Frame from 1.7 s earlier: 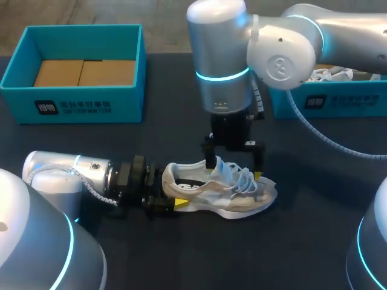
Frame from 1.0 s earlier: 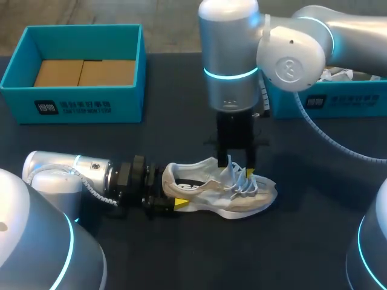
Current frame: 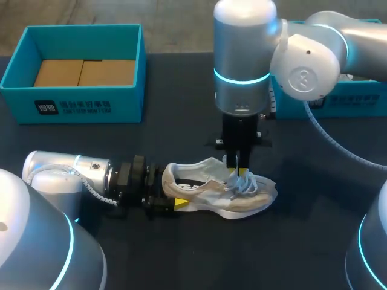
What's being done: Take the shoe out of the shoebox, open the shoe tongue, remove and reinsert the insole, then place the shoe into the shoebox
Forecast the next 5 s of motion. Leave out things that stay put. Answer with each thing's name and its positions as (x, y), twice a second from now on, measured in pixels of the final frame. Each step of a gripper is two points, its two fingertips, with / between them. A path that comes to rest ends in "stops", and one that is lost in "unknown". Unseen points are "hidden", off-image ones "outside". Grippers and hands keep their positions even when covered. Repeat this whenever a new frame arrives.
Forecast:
robot's right gripper: (235, 175)/(238, 175) (253, 174)/(254, 174) (271, 181)/(272, 181) (268, 183)/(278, 185) (275, 172)/(288, 174) (262, 150)/(274, 150) (236, 144)/(236, 144) (221, 144)/(221, 144) (205, 151)/(205, 151) (199, 159)/(199, 159) (196, 170)/(196, 170)

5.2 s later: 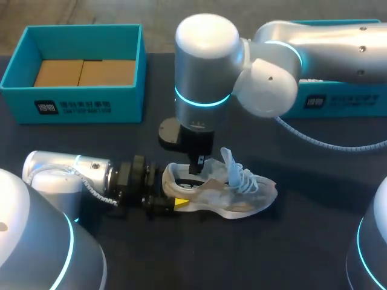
robot's right gripper: (196, 173)/(196, 173) (195, 178)/(195, 178) (202, 186)/(202, 186) (213, 185)/(213, 185) (218, 185)/(219, 182) (218, 191)/(220, 182) (216, 197)/(219, 187) (213, 199)/(214, 197) (211, 197)/(211, 196) (209, 187)/(209, 186) (213, 183)/(213, 183)

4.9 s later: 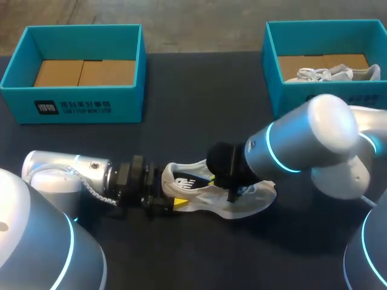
robot's right gripper: (212, 184)/(212, 183) (217, 183)/(217, 182) (219, 180)/(220, 180) (220, 181)/(221, 174) (210, 178)/(211, 165) (211, 168)/(212, 158) (206, 166)/(205, 160) (200, 166)/(200, 165) (204, 156)/(204, 156) (210, 145)/(210, 145) (204, 147)/(206, 143)

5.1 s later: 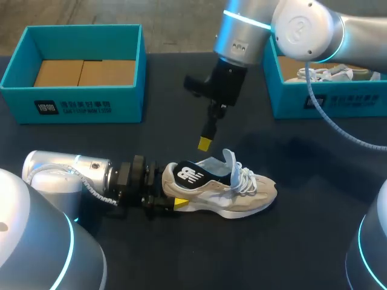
black insole with white logo: (220, 186) (220, 186) (220, 186) (220, 186) (220, 186) (218, 185) (218, 184) (217, 184) (215, 183) (213, 183) (210, 182)
robot's right gripper: (203, 149)/(205, 145) (197, 160)/(201, 156) (193, 169)/(197, 165) (194, 169)/(199, 165) (195, 172)/(197, 170) (193, 169)/(193, 168) (198, 169)/(199, 169) (199, 171)/(200, 167) (197, 173)/(198, 170) (195, 176)/(195, 175) (189, 173)/(189, 172)

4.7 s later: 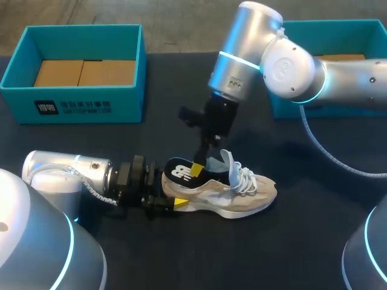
black insole with white logo: (212, 183) (210, 182) (208, 181) (207, 179) (206, 178) (201, 166) (195, 156) (184, 129) (188, 113) (191, 108) (203, 90)
robot's right gripper: (193, 175)/(193, 175) (189, 174)/(189, 171) (193, 179)/(192, 175) (193, 181)/(193, 178) (191, 175)/(191, 175) (187, 160)/(187, 159) (184, 157)/(184, 157) (165, 118)/(165, 118) (176, 109)/(176, 108) (176, 109)/(176, 109) (193, 76)/(193, 75)

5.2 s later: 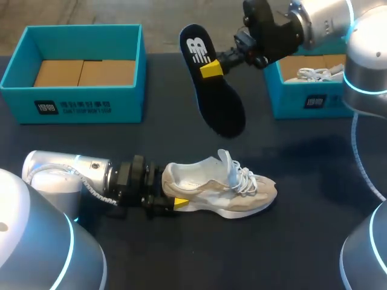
black insole with white logo: (214, 83) (215, 80) (232, 75) (249, 70) (265, 68) (277, 78) (285, 84) (289, 89) (292, 91) stops
robot's right gripper: (201, 73)/(201, 72) (203, 67)/(202, 66) (234, 46)/(233, 46) (241, 46)/(241, 46) (261, 52)/(261, 52) (273, 63)/(272, 63) (277, 68)/(277, 68) (284, 68)/(284, 68) (283, 71)/(283, 71) stops

